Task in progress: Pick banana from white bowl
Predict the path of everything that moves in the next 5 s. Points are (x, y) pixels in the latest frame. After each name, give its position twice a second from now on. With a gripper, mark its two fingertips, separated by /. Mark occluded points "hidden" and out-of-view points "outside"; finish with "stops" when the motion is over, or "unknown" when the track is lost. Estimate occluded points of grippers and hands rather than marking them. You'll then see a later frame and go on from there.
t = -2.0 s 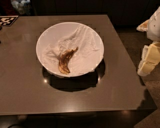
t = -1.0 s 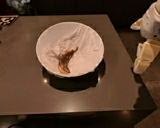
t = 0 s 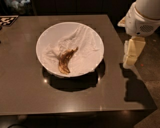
robot gripper with yellow fingers: (126, 67)/(118, 25) (114, 62)/(100, 24) (110, 60)/(95, 23) (104, 58)/(88, 23) (100, 56)/(82, 24) (93, 57)/(78, 28) (88, 56)/(72, 29) (84, 57)/(67, 33) (82, 60)/(64, 36) (79, 62)/(62, 39) (76, 62)/(59, 40)

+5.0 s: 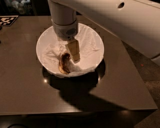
robot gripper with yellow fingers: (76, 62)/(59, 40) (75, 67)/(59, 48) (75, 69)/(59, 52) (76, 69)/(60, 53) (79, 69)/(61, 53) (80, 67)/(61, 52) (80, 65)/(60, 52) (78, 64)/(59, 51) (77, 64)/(58, 51) (77, 65)/(58, 54) (76, 66)/(58, 56)

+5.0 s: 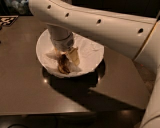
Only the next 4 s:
overripe brown banana: (66, 60) (66, 60) (66, 61) (67, 61) (67, 61) (68, 61) (68, 60) (66, 56) (61, 52)
robot gripper with yellow fingers: (76, 66)/(58, 56) (73, 66)/(59, 57) (69, 65)/(60, 59) (69, 65)/(61, 59) (69, 65)/(61, 59) (70, 64)/(62, 58) (70, 63)/(63, 57) (69, 59)/(61, 52) (64, 55)/(56, 47)

